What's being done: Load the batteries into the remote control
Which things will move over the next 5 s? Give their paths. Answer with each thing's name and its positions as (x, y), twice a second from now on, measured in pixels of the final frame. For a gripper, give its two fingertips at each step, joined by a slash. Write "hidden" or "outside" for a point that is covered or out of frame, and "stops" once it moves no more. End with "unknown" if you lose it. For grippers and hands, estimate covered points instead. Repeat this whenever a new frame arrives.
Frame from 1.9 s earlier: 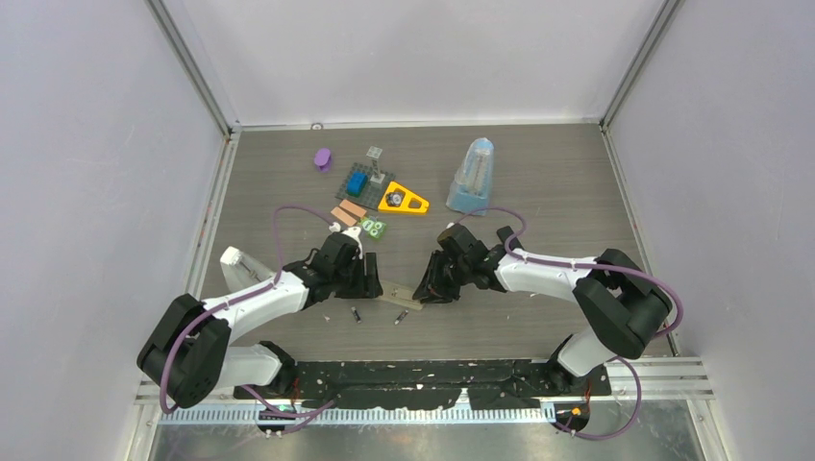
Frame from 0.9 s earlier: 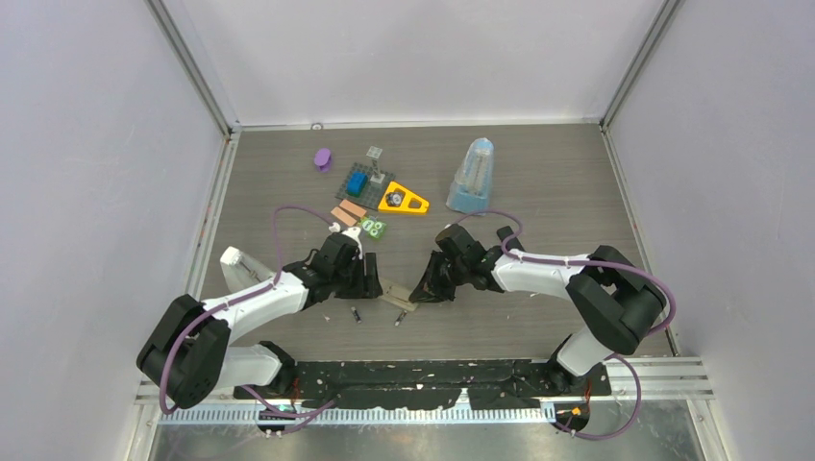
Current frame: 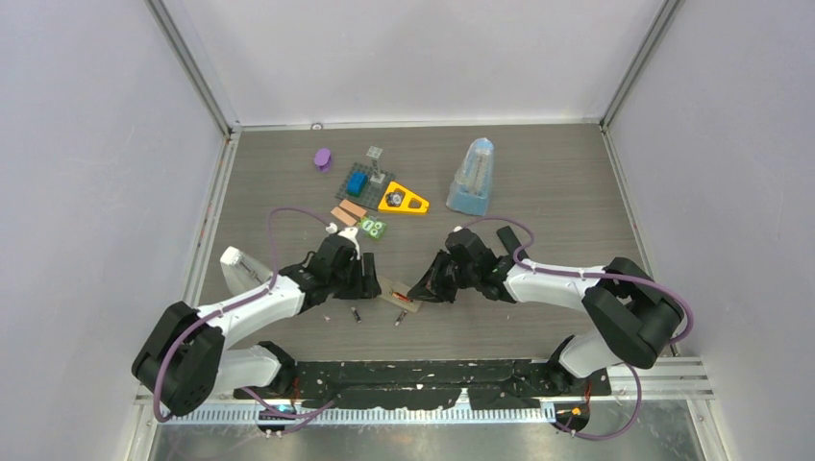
left gripper: (381, 289)/(373, 298) (381, 289)/(373, 298) (381, 289)/(373, 298) (381, 289)/(373, 298) (381, 289)/(373, 298) (382, 288)/(374, 297) (386, 283)/(378, 293) (390, 281)/(381, 292) stops

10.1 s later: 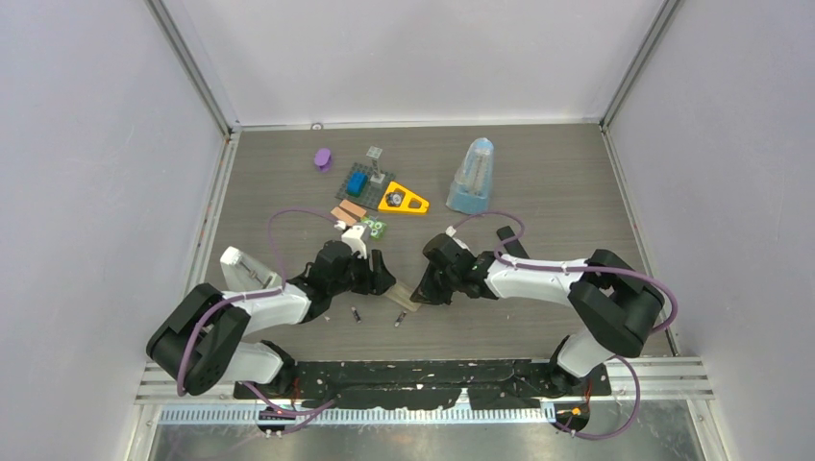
white and beige remote control: (399, 294) (396, 299) (396, 301) (396, 301) (396, 301) (396, 301) (396, 301) (396, 301) (397, 301) (399, 297) (396, 270)
left gripper: (396, 280)/(382, 294) (392, 284)/(379, 298) (395, 286)/(382, 300) (392, 288)/(381, 301) (394, 288)/(381, 301) (394, 286)/(381, 299) (380, 265)/(371, 278) (349, 261)/(343, 279) (342, 261)/(336, 282) (345, 263)/(336, 285) (361, 264)/(351, 282)
right gripper: (410, 299)/(414, 303) (408, 303)/(411, 307) (403, 293)/(407, 297) (406, 304)/(410, 308) (406, 304)/(411, 308) (401, 300)/(407, 304) (383, 277)/(393, 281) (366, 282)/(393, 307) (360, 283)/(393, 313) (362, 276)/(393, 305) (370, 252)/(390, 277)

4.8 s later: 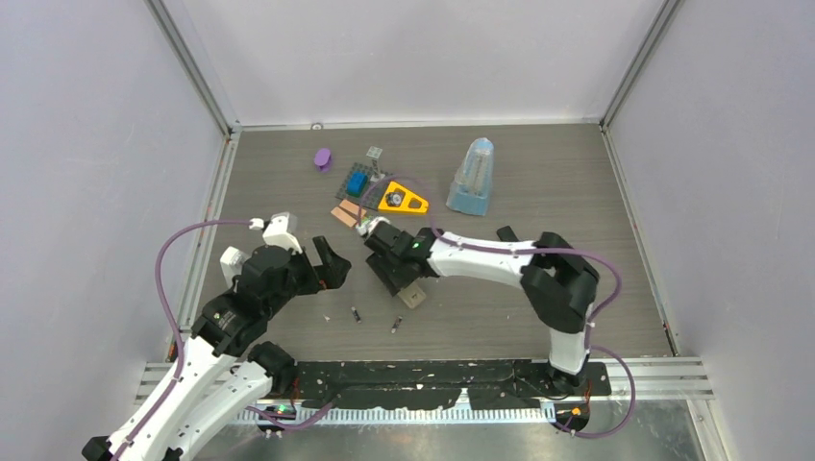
white and beige remote control: (401, 287) (383, 234) (375, 228) (372, 233) (345, 247) (330, 260) (330, 268) stops
black remote control: (514, 247) hidden hidden hidden hidden hidden (518, 255) (518, 255) (515, 255) (492, 259) (440, 270)
left gripper: (350, 264)/(339, 287) (384, 265)/(377, 271) (403, 252)/(393, 259) (399, 253)/(391, 259) (369, 257)/(346, 265) (353, 265)/(318, 273) (354, 268)/(314, 276) (355, 262)/(313, 270) (354, 245)/(326, 254) (368, 242)/(358, 252) (402, 247)/(391, 257)
right gripper: (368, 261)/(393, 294) (374, 231)/(383, 239) (369, 227)/(378, 234) (373, 229)/(382, 237) (391, 237)/(408, 249) (427, 247)/(440, 255) (471, 254)/(493, 263) (496, 258)/(533, 261) (499, 255)/(532, 256) (483, 259)/(504, 260) (433, 273)/(449, 267)

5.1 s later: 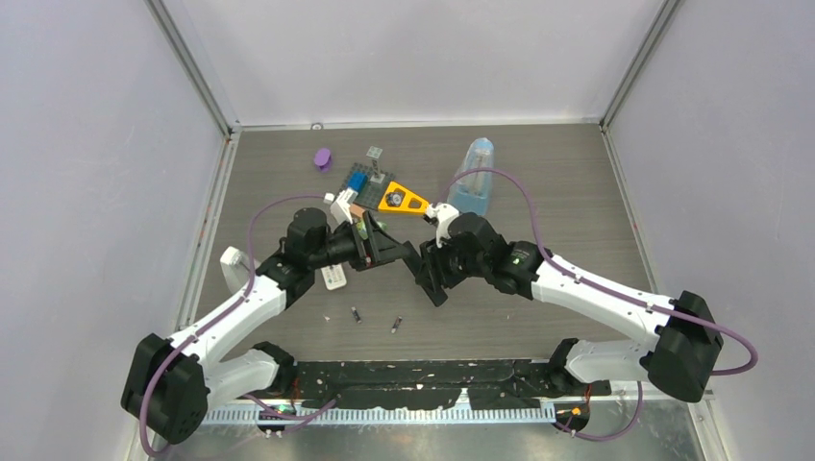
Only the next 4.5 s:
black remote control: (424, 273) (412, 274) (411, 273) (403, 256) (400, 252) (403, 250) (407, 253) (413, 262) (406, 247) (401, 236)
left gripper: (411, 248)/(401, 259) (410, 249)/(402, 259) (405, 253)/(399, 261) (400, 237)/(392, 246) (396, 232)/(388, 241) (395, 228)/(387, 238) (396, 231)/(389, 241) (401, 242)/(394, 252) (394, 231)/(387, 241) (384, 222)/(378, 232)
right gripper: (418, 278)/(433, 269) (404, 278)/(422, 267) (399, 275)/(419, 261) (417, 256)/(430, 276) (403, 253)/(424, 274) (410, 254)/(425, 270) (417, 257)/(427, 271) (423, 265)/(432, 278) (425, 266)/(432, 276) (427, 256)/(432, 267)

